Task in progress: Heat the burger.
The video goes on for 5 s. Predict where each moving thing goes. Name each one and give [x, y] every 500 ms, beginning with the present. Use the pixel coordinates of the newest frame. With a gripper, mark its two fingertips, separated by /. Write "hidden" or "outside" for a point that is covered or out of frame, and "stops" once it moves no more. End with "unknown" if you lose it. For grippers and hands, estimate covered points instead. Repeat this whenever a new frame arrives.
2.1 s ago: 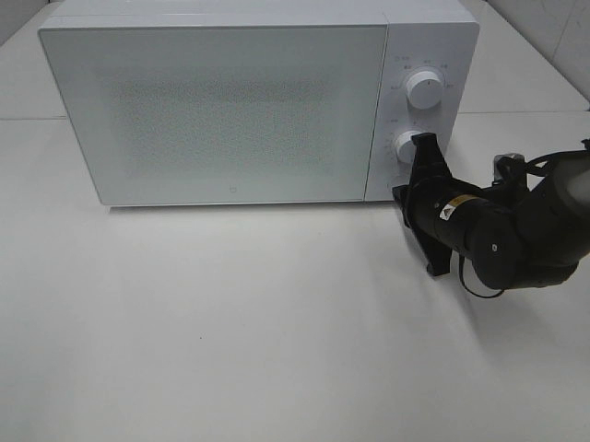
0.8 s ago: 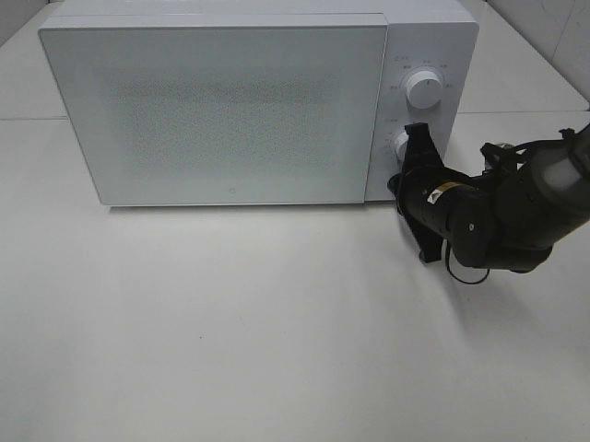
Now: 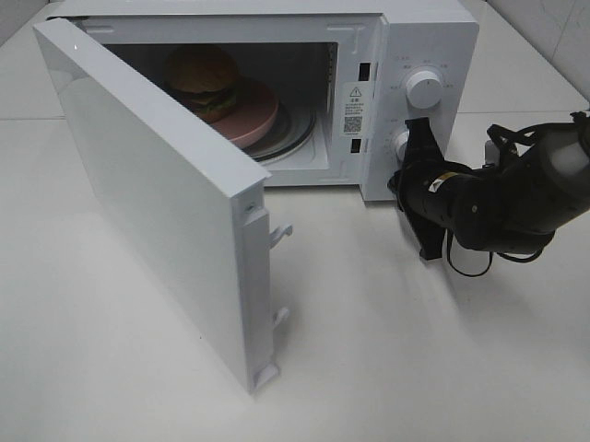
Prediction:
white microwave door: [160, 195] [144, 204] [136, 208] stops
right gripper: [392, 180]/[393, 187] [397, 180]/[398, 187] [404, 184]/[405, 191] [419, 190]/[421, 197] [431, 204]/[430, 209] [430, 208]/[418, 215] [412, 179]/[395, 202] [341, 155]/[334, 189] [286, 142]/[284, 176] [257, 136]/[257, 167] [238, 132]/[238, 162]

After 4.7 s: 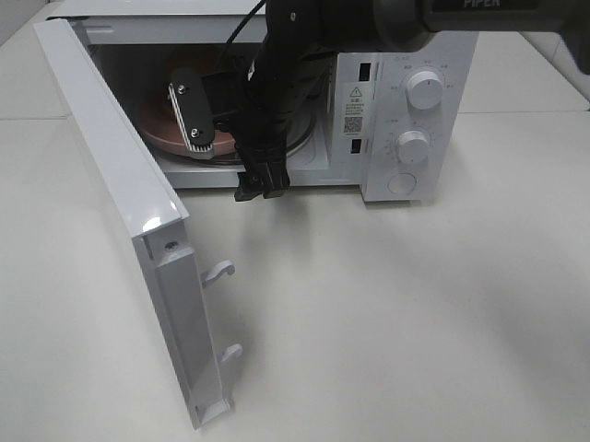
pink plate: [206, 117] [206, 117] [206, 117] [206, 117] [206, 117] [206, 117] [206, 117] [207, 117] [210, 118] [217, 122] [228, 129]
burger: [200, 85] [200, 85] [200, 85] [200, 85] [200, 85] [200, 85] [200, 85] [200, 85] [203, 85] [210, 89] [221, 96]
right gripper: [247, 134]/[247, 164] [230, 131]/[230, 161] [226, 132]/[226, 161] [219, 129]/[219, 157] [215, 130]/[215, 158] [214, 137]/[214, 163] [214, 141]/[214, 165] [213, 144]/[213, 163] [213, 148]/[213, 158] [217, 153]/[217, 162] [227, 160]/[227, 170]

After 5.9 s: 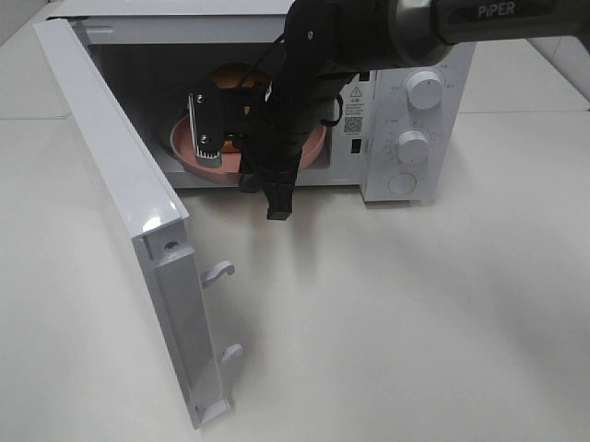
pink plate: [248, 142] [252, 142] [250, 133] [249, 127] [255, 131] [261, 136] [275, 143] [302, 157] [353, 181] [412, 201] [464, 191]
burger: [239, 108] [239, 107] [235, 100] [233, 94] [237, 92] [240, 90] [256, 93] [288, 102] [336, 121] [391, 139] [448, 134]
right gripper: [244, 173]/[244, 184] [251, 175]/[251, 186] [257, 170]/[257, 181] [264, 167]/[264, 178] [276, 174]/[276, 187] [288, 182]/[288, 195] [306, 194]/[307, 209] [332, 213]/[336, 233] [381, 244]/[387, 268] [434, 265]/[439, 291] [479, 247]/[481, 273]

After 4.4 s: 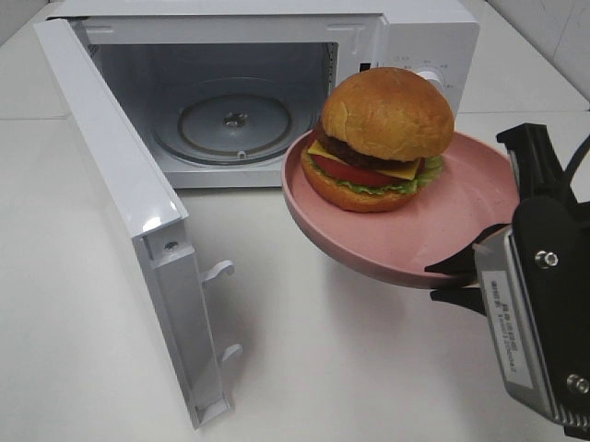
pink plate: [401, 203] [454, 193] [511, 180] [561, 196] [584, 204] [588, 198] hidden hidden hidden hidden hidden
burger: [380, 140] [436, 135] [498, 124] [551, 143] hidden hidden hidden hidden hidden hidden hidden
right gripper: [425, 269]/[431, 295] [470, 250]/[473, 276] [524, 234]/[524, 261] [568, 245]/[563, 271] outside outside outside outside outside outside outside

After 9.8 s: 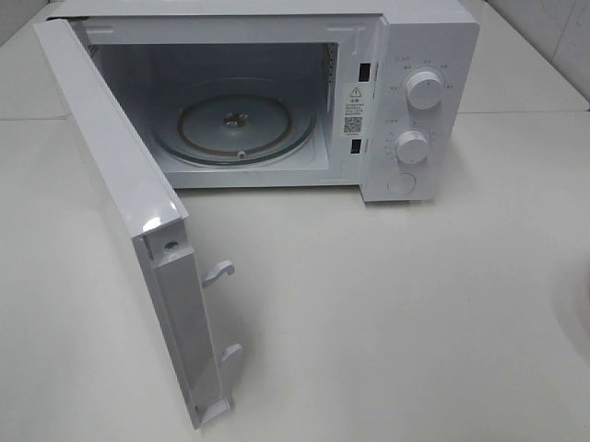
white microwave door: [136, 208] [136, 208] [136, 208] [136, 208] [136, 208] [136, 208] [136, 208] [152, 200] [194, 175] [215, 145] [220, 127]
left gripper: outside outside outside outside outside outside outside [70, 132]/[83, 180] [87, 131]/[101, 179] [103, 125]/[119, 172] [123, 107]/[140, 151]

